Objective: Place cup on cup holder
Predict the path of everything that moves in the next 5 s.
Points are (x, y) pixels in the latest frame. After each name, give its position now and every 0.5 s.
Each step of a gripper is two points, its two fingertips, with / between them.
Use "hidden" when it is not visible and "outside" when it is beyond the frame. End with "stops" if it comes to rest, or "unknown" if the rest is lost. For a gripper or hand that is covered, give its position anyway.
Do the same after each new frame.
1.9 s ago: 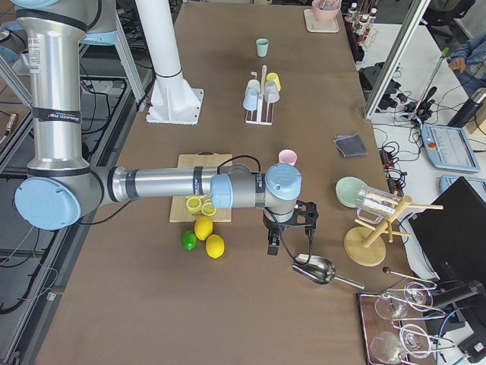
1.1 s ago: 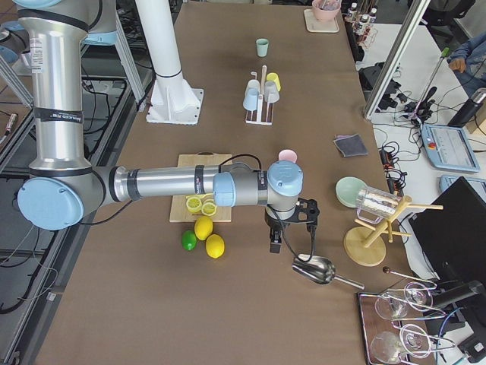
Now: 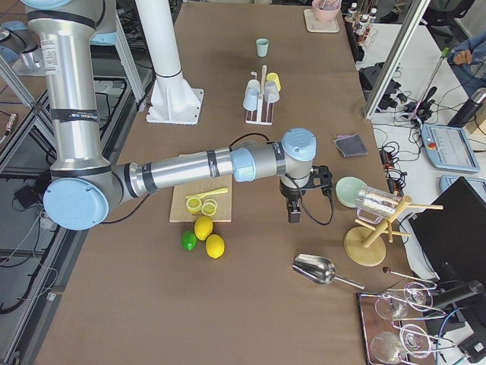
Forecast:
robot's left gripper: outside/(270, 2) outside/(269, 2) outside/(269, 2) outside/(269, 2) outside/(269, 1) outside/(270, 2) outside/(279, 4) (290, 7)/(285, 14) (289, 23)/(284, 31) (288, 32)/(284, 40) (282, 35)/(280, 43)
robot's right gripper: (288, 196)/(292, 220) (287, 179)/(294, 200) (287, 164)/(299, 182) (286, 151)/(301, 165) (290, 142)/(307, 154) (287, 142)/(304, 152) (286, 143)/(304, 151) (280, 148)/(298, 154) (276, 154)/(295, 159) (276, 160)/(294, 165) (275, 167)/(294, 172)

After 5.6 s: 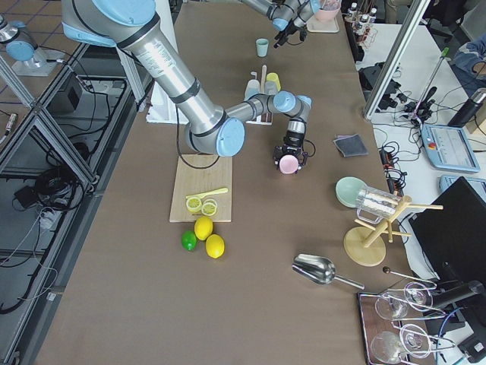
pink cup: (289, 163) (293, 163) (298, 160) (298, 147) (298, 134) (299, 121) (301, 106) (296, 90) (291, 76) (286, 65) (283, 70)
robot's left gripper: (275, 41)/(274, 49) (270, 47)/(270, 54) (266, 50)/(265, 58) (264, 50)/(263, 58) stops
robot's right gripper: (277, 170)/(295, 174) (284, 170)/(299, 173) (286, 166)/(303, 169) (284, 147)/(300, 152) (284, 123)/(299, 127) (291, 116)/(307, 119) (295, 100)/(311, 103) (293, 74)/(308, 79) (284, 58)/(297, 65) (283, 56)/(296, 62) (281, 65)/(294, 70)

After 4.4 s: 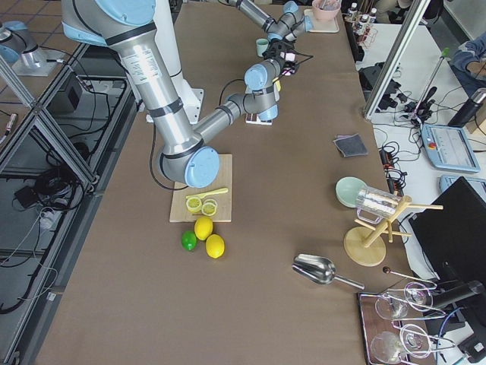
pink cup: (287, 64) (284, 69) (281, 75) (278, 80) (276, 85) (275, 89) (273, 93) (272, 98) (271, 100) (271, 100) hidden
mint green cup: (262, 47) (263, 40) (265, 33) (266, 25) (272, 15) (278, 5) (287, 7) (298, 14) (303, 15) (305, 12) (295, 21)
robot's left gripper: (263, 49)/(262, 57) (262, 49)/(262, 56) (261, 46)/(260, 52) (267, 30)/(265, 35) (277, 10)/(272, 15) (283, 4)/(277, 10) (290, 5)/(286, 13) (305, 16)/(302, 23) (311, 20)/(307, 25) (314, 14)/(309, 17) (310, 13)/(304, 16)
robot's right gripper: (283, 55)/(296, 62) (282, 63)/(295, 68) (279, 71)/(292, 74) (275, 75)/(287, 78) (273, 79)/(286, 82) (272, 80)/(285, 83) (271, 80)/(284, 83) (268, 80)/(285, 83) (268, 81)/(285, 84) (273, 78)/(290, 81) (280, 82)/(299, 88)

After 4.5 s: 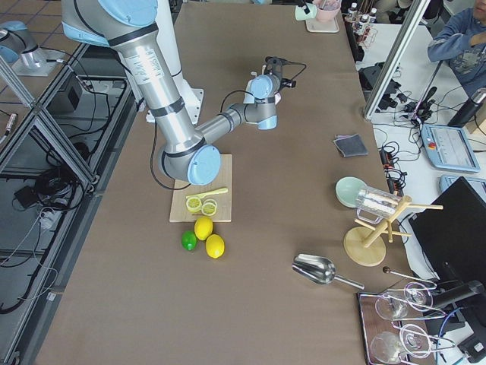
mint green cup: (305, 12) (294, 21) (283, 31) (266, 43) (252, 53) (248, 59) (249, 61) (253, 60) (254, 63) stops
robot's left gripper: (314, 13)/(309, 16) (310, 14)/(303, 17) (297, 25)/(289, 28) (273, 40)/(265, 44) (258, 52)/(250, 56) (255, 57)/(246, 62) (257, 58)/(249, 62) (261, 56)/(253, 61) (262, 59)/(254, 64) stops
robot's right gripper: (273, 78)/(291, 81) (281, 83)/(299, 89) (281, 111)/(297, 123) (275, 174)/(283, 194) (263, 233)/(258, 258) (260, 247)/(252, 273) stops

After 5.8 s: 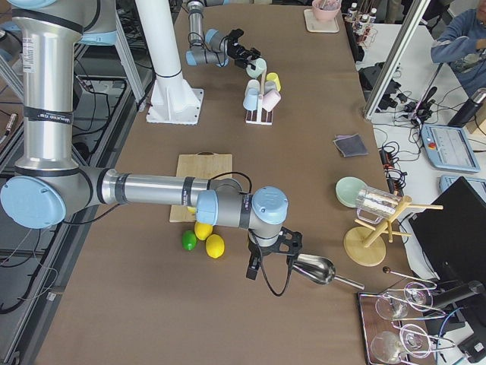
robot's left gripper: (264, 64)/(256, 70) (265, 61)/(254, 70) (269, 47)/(258, 55) (289, 38)/(277, 49) (306, 46)/(295, 56) (307, 55)/(299, 64) (301, 46)/(297, 55) (295, 27)/(296, 35) (291, 2)/(293, 10) outside/(284, 1) outside/(277, 0)

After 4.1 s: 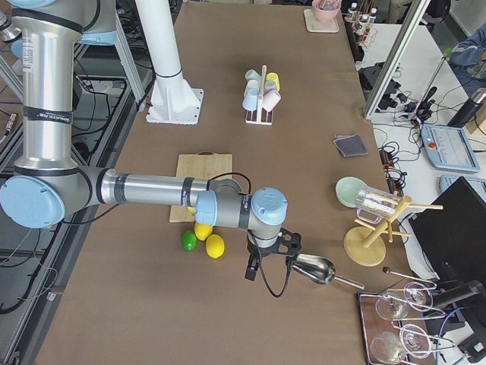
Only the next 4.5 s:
robot's left gripper: outside/(291, 5) outside/(282, 1) outside/(274, 1) stops

